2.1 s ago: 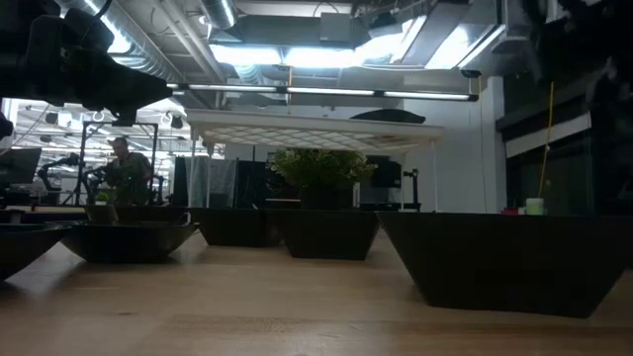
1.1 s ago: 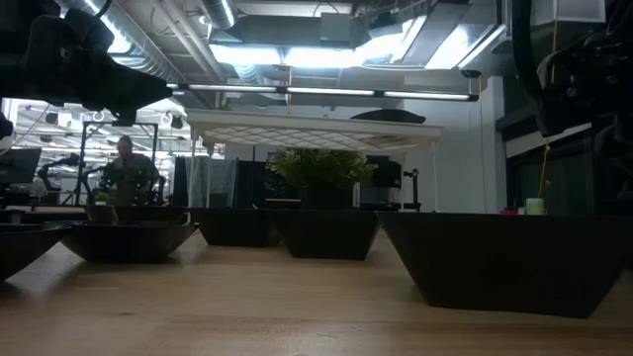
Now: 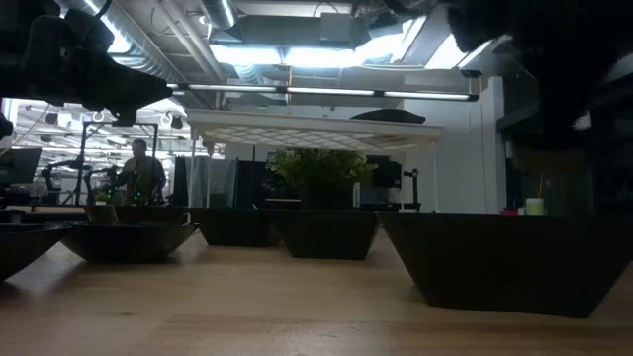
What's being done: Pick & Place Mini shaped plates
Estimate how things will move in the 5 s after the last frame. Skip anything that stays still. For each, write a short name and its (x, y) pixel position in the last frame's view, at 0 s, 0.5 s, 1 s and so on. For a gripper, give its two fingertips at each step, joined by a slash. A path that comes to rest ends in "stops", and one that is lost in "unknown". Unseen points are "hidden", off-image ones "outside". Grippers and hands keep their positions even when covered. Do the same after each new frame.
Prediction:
small black square dish: (549, 155) (465, 126) (381, 101) (314, 86) (315, 104) hidden hidden hidden hidden hidden hidden
robot's right gripper: (545, 148)/(545, 148) (410, 80)/(410, 80) (320, 63)/(320, 63) (312, 76)/(312, 76) (316, 105)/(316, 105) (315, 105)/(316, 104) (305, 86)/(306, 87) (321, 14)/(319, 20) outside (534, 90)/(524, 92) (580, 104)/(571, 103)

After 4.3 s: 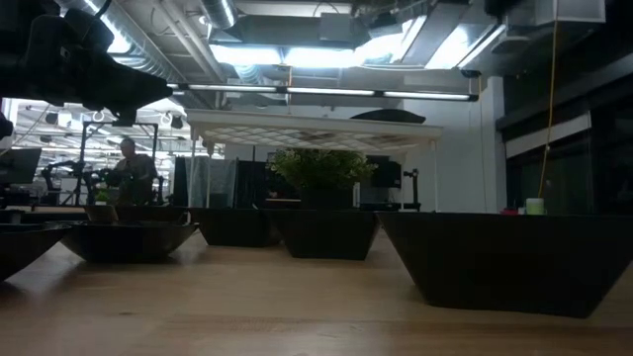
black square bowl: hidden hidden hidden hidden hidden hidden hidden hidden (457, 102) (382, 51) (290, 22)
robot's right gripper: (493, 6)/(483, 14) (578, 113)/(569, 111) (578, 95)/(569, 94) (591, 183)/(562, 164) (575, 197)/(541, 177) (560, 229)/(532, 203) (539, 248)/(521, 224) (521, 238)/(516, 230) (485, 126)/(485, 125) (389, 5)/(389, 5) outside

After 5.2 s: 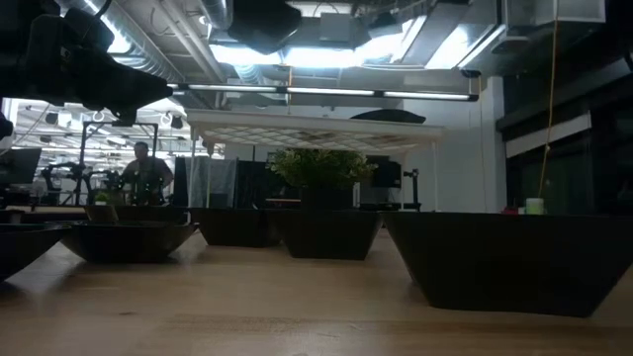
black square bowl: (263, 25) (247, 54) (247, 74) (252, 92) (256, 109) stops
robot's right gripper: outside (256, 35)/(256, 34) (257, 71)/(257, 71) (263, 79)/(263, 79) (265, 84)/(266, 84) (259, 58)/(260, 59) (266, 28)/(266, 41) outside/(320, 2) outside/(408, 21) (462, 7)/(432, 28) outside

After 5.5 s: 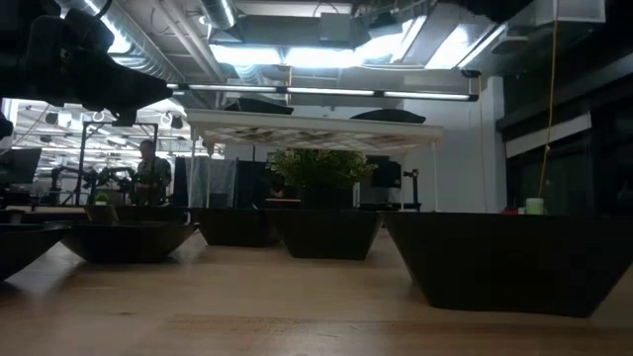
black square bowl: (511, 261) (511, 261) (511, 261) (511, 261) (497, 257) (439, 179) (382, 100) (324, 22) (302, 24) (280, 25) (273, 42)
robot's right gripper: outside outside/(463, 15) (498, 195)/(448, 191) (469, 233)/(437, 219) (459, 225)/(457, 224) (451, 32)/(450, 33) outside outside (296, 13)/(296, 13) (279, 5)/(279, 5) (269, 17)/(268, 17)

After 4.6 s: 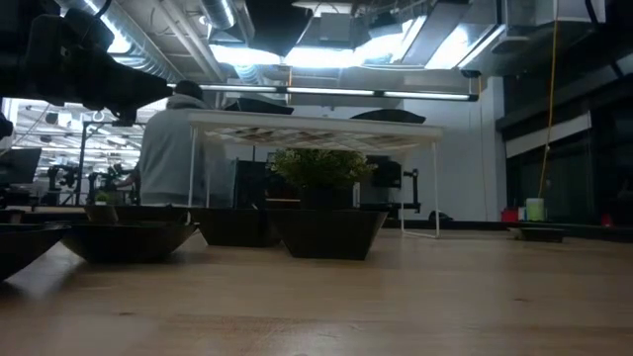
black square bowl: (276, 26) (272, 45) (269, 67) (267, 76) (261, 91) (260, 100) (260, 110) stops
robot's right gripper: (275, 4)/(275, 4) (273, 26)/(273, 26) (276, 51)/(276, 51) (272, 61)/(271, 61) (270, 78)/(270, 78) (268, 77)/(266, 77) (269, 83)/(266, 82) (287, 79)/(283, 80) (399, 36)/(390, 43) (410, 61)/(399, 68) (328, 138)/(326, 140)

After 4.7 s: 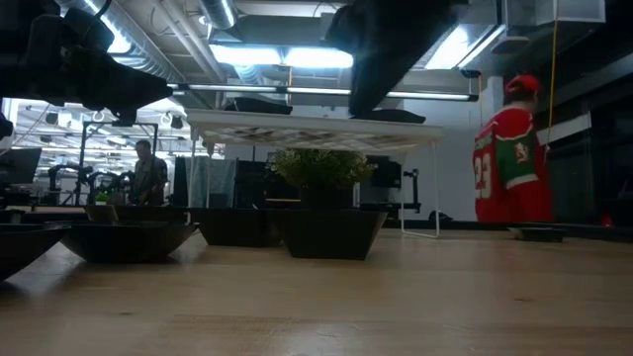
black square bowl: (326, 233) (326, 233) (326, 233) (326, 233) (319, 185) (309, 129) (296, 87) (284, 46) (273, 32) (266, 60) (259, 88)
robot's right gripper: (350, 112)/(347, 114) (316, 157)/(318, 155) (313, 202)/(319, 195) (316, 224)/(320, 217) (306, 206)/(306, 205) (304, 80)/(304, 80) outside outside (278, 12)/(278, 12) (277, 64)/(276, 64) (272, 78)/(272, 76)

